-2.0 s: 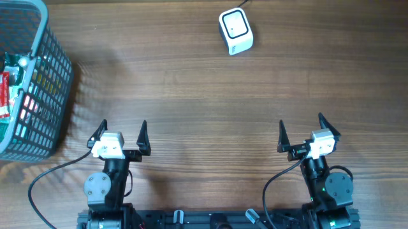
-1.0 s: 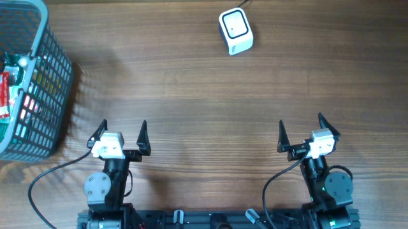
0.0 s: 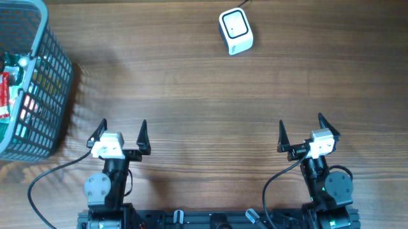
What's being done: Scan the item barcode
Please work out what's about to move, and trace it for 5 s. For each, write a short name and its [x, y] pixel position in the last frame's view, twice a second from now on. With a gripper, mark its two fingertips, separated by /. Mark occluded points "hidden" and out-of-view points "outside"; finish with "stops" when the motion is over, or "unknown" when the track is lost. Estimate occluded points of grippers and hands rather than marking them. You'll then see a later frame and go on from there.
robot's left gripper: [107, 119]/[142, 121] [95, 110]/[136, 115] [76, 69]/[123, 76] [51, 44]/[89, 32] outside/[15, 72] [6, 117]/[30, 91] [16, 119]/[39, 94] [25, 119]/[42, 100] [25, 114]/[37, 101] outside [51, 59]/[65, 46]

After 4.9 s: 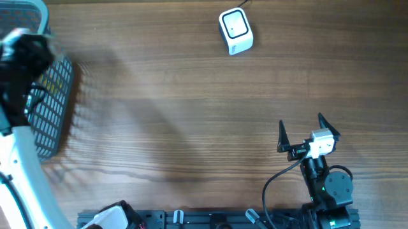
green-lidded jar: hidden hidden [221, 104] hidden hidden hidden hidden hidden [263, 117] stops
robot's left gripper: [27, 56]/[41, 42] [149, 68]/[165, 64] [214, 98]/[229, 97] [227, 102]/[242, 100] [255, 112]/[270, 112] [251, 114]/[278, 115] [251, 112]/[276, 114] [252, 114]/[268, 116] [253, 110]/[265, 112] [216, 110]/[227, 110] [215, 120]/[225, 120]

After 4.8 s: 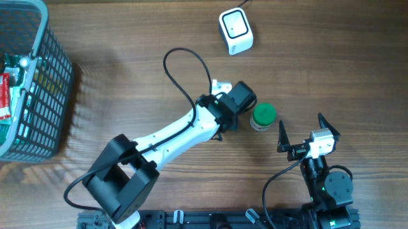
robot's left gripper: [214, 117]/[224, 117] [216, 120]/[228, 121] [200, 115]/[219, 113] [206, 119]/[215, 119] [213, 122]/[218, 122] [213, 122]/[218, 122] [213, 125]/[219, 125] [215, 123]/[215, 123] [223, 100]/[223, 100] [228, 110]/[228, 110] [231, 116]/[231, 116]

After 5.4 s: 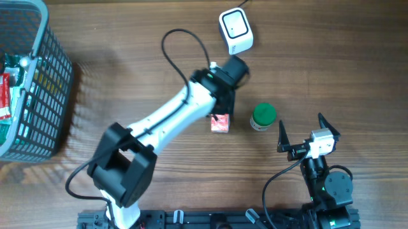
small red tissue pack: [220, 120] [221, 120] [221, 120] [235, 114] hidden hidden hidden hidden hidden hidden hidden
robot's left gripper: [216, 106]/[220, 106] [211, 123]/[219, 123] [218, 124]/[218, 124] [235, 123]/[235, 123] [224, 122]/[224, 122] [216, 105]/[216, 105] [224, 116]/[224, 116] [226, 116]/[226, 116] [225, 116]/[226, 116] [220, 112]/[220, 112] [219, 115]/[219, 115]

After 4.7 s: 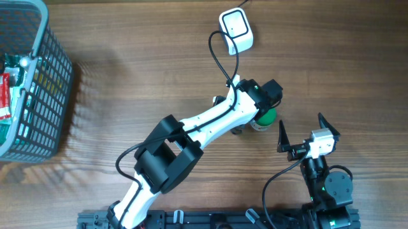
yellow bottle with silver cap: [40, 75] [40, 75] [40, 75] [40, 75] [40, 75] [40, 75] [40, 75] [40, 75] [40, 75] [34, 67] [9, 24]
robot's left gripper: [217, 113]/[218, 113] [222, 119]/[224, 120] [221, 119]/[226, 121] [226, 121]/[227, 121] [216, 104]/[234, 107] [23, 22]/outside outside/[0, 27] [13, 78]/[36, 54] [30, 79]/[42, 68] [24, 72]/[30, 67] outside

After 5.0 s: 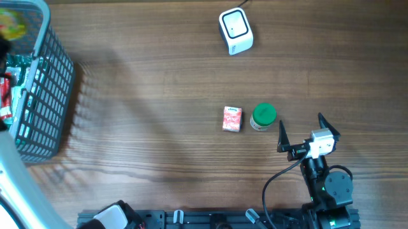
yellow bottle with silver cap: [9, 24] [115, 70] [209, 111] [217, 113] hidden [223, 111] stops
robot's left gripper: outside [125, 66]/[134, 63] [208, 98]/[216, 98] [210, 103]/[218, 104] [219, 104]/[227, 104] [211, 108]/[238, 105] [176, 68]/[215, 72] outside outside outside/[18, 101] [4, 107]/[36, 108]

